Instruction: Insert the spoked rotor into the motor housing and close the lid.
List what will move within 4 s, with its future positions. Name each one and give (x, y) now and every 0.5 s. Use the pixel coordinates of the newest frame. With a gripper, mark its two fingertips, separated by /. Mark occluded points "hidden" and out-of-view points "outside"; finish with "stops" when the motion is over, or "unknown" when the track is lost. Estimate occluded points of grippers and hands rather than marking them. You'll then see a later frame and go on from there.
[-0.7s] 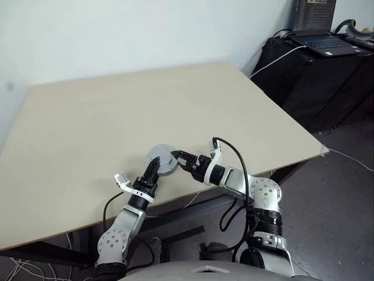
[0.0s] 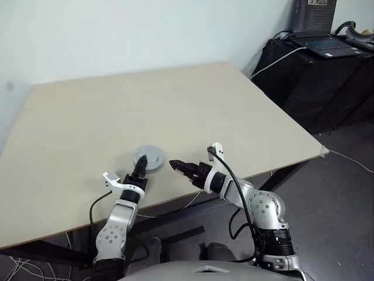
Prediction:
gray motor housing with lid: (148, 159) (137, 150) (125, 142) (124, 143) (121, 148) (121, 149) (119, 150) (117, 151) (116, 151)
left gripper: (146, 155)/(146, 164) (134, 145)/(134, 155) (122, 136)/(123, 146) (121, 137)/(122, 147) (117, 140)/(119, 152) (123, 163)/(122, 170) (115, 169)/(140, 166) (116, 170)/(142, 169) (117, 170)/(143, 170)
right gripper: (169, 162)/(172, 163) (169, 167)/(179, 160) (169, 172)/(187, 158) (169, 172)/(187, 158) (169, 173)/(186, 159) (168, 173)/(185, 159) (193, 162)/(214, 152) (216, 169)/(241, 166) (230, 173)/(257, 174)

